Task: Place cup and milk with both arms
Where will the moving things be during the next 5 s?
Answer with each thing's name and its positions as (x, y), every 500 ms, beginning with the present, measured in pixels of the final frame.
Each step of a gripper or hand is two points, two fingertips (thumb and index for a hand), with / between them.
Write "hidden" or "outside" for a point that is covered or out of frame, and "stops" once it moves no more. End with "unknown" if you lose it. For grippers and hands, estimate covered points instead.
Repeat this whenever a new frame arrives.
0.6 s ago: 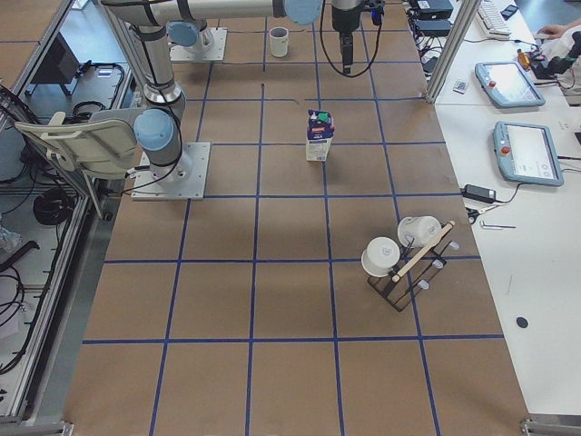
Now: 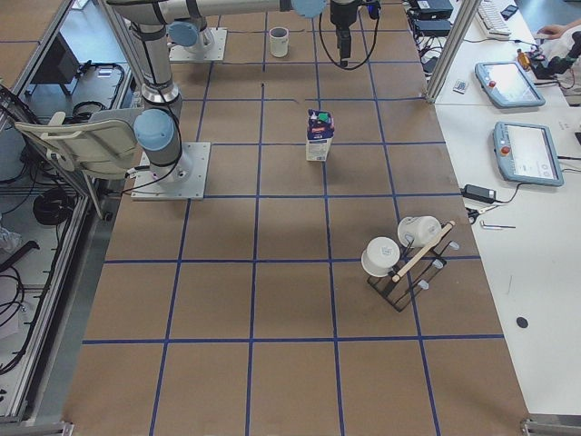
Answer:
white cup: (279, 42) (279, 42) (279, 42) (279, 42) (279, 42) (279, 42) (279, 42) (279, 43) (279, 46) (277, 56) (275, 71)
right gripper: (344, 67)/(344, 63) (343, 69)/(343, 64) (342, 70)/(342, 65) (343, 69)/(343, 64) (343, 68)/(343, 63) (343, 72)/(343, 67) (343, 80)/(343, 74) (340, 95)/(340, 89) (329, 124)/(329, 117) (324, 133)/(324, 126) (322, 129)/(322, 124)

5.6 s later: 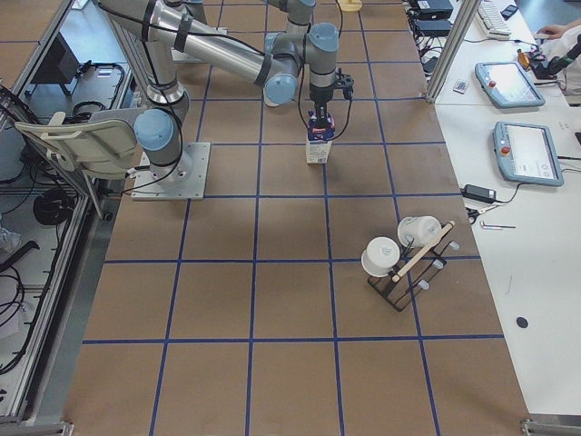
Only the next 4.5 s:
blue and white milk carton: (319, 138) (306, 123) (293, 108) (284, 99) (282, 97) stops
right gripper: (320, 124)/(320, 120) (307, 109)/(307, 105) (293, 94)/(293, 90) (284, 84)/(284, 80) (281, 82)/(281, 77) (278, 80)/(278, 75) (289, 74)/(289, 69) (316, 65)/(316, 59) (328, 65)/(328, 60) (335, 68)/(335, 63)
person's hand: (545, 36)/(536, 33) outside outside outside outside outside outside outside outside (495, 15)/(485, 14)

